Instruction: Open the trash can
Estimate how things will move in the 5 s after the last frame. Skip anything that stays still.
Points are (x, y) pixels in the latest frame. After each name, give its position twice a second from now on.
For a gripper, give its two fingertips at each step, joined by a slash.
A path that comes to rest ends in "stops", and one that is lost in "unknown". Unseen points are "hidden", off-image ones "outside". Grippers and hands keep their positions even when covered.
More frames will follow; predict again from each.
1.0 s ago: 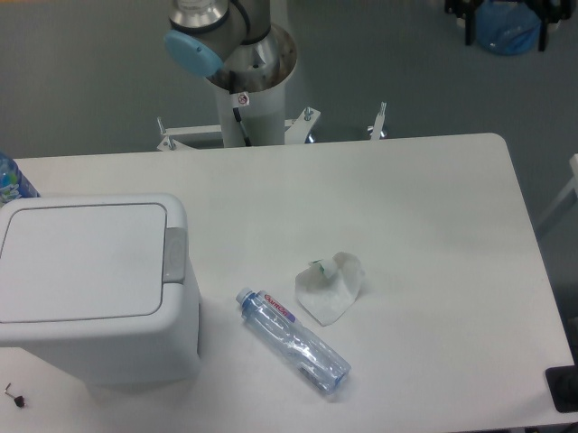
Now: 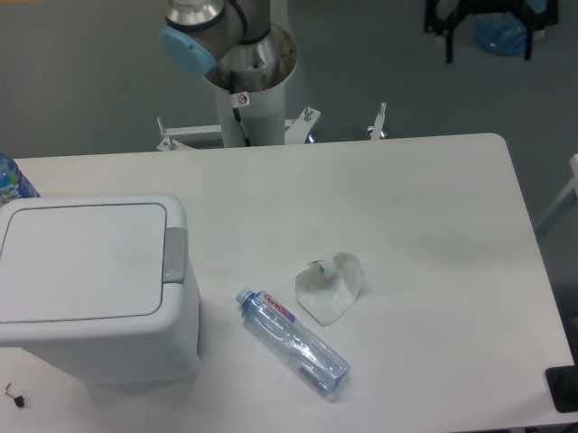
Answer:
gripper: (526, 53)/(453, 58) (474, 101)/(401, 114) (428, 127)/(356, 139) (417, 131)/(347, 144) (403, 140)/(334, 152) (390, 150)/(322, 162) (379, 160)/(310, 172) (367, 186)/(299, 198) (336, 221)/(268, 233) (304, 231)/(236, 241) (280, 238)/(212, 246)

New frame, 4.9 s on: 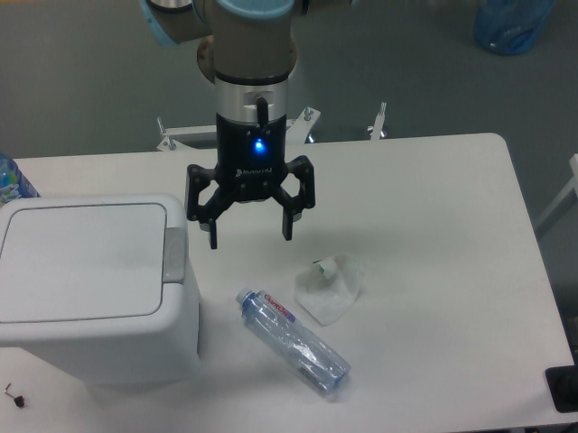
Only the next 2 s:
white trash can lid: (80, 262) (80, 262) (80, 262) (28, 238) (6, 240)
gripper: (287, 235)/(218, 244) (268, 245)/(199, 252) (254, 252)/(185, 257) (253, 256)/(184, 261) (258, 254)/(183, 259)

